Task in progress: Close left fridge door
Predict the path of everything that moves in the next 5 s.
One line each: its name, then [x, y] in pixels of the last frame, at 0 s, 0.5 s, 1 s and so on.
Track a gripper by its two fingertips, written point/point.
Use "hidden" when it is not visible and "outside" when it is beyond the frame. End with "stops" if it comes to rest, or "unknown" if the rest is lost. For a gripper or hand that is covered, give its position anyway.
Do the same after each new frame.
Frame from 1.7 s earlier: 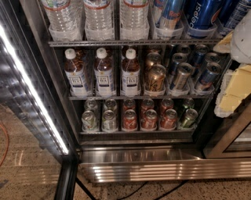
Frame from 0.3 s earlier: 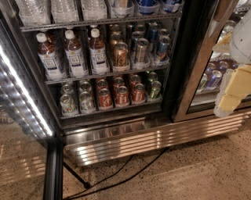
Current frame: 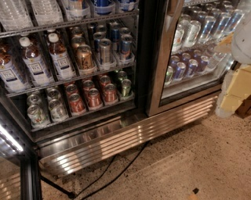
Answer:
steel-framed glass fridge door: [16, 172] [19, 162] [21, 149] [23, 137] [25, 125] [27, 110] [39, 95] [55, 79] [71, 62] [131, 62] [185, 61]

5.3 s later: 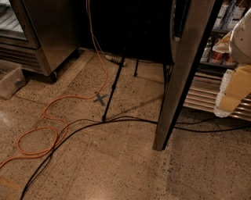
robot gripper: [213, 49]/[217, 115] [210, 61]/[212, 103] [208, 76]/[209, 86] [208, 79]/[209, 83] [206, 82]/[207, 86] [198, 88]/[200, 92] [184, 95]/[186, 99] [163, 88]/[165, 91] [156, 85]/[158, 88] [143, 81]/[144, 84] [134, 73]/[134, 76]

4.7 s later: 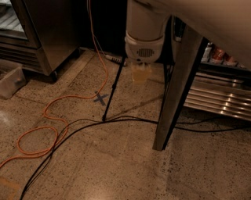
steel-framed glass fridge door: [185, 61] [185, 61] [185, 61] [188, 62] [177, 65] [159, 67] [140, 64] [128, 62] [115, 60] [106, 59] [104, 62]
robot gripper: [138, 80]/[139, 83] [131, 70]/[132, 72] [124, 59]/[124, 62] stops

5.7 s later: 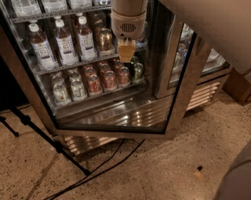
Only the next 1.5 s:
steel-framed glass fridge door: [101, 64] [96, 67] [90, 70] [86, 72]

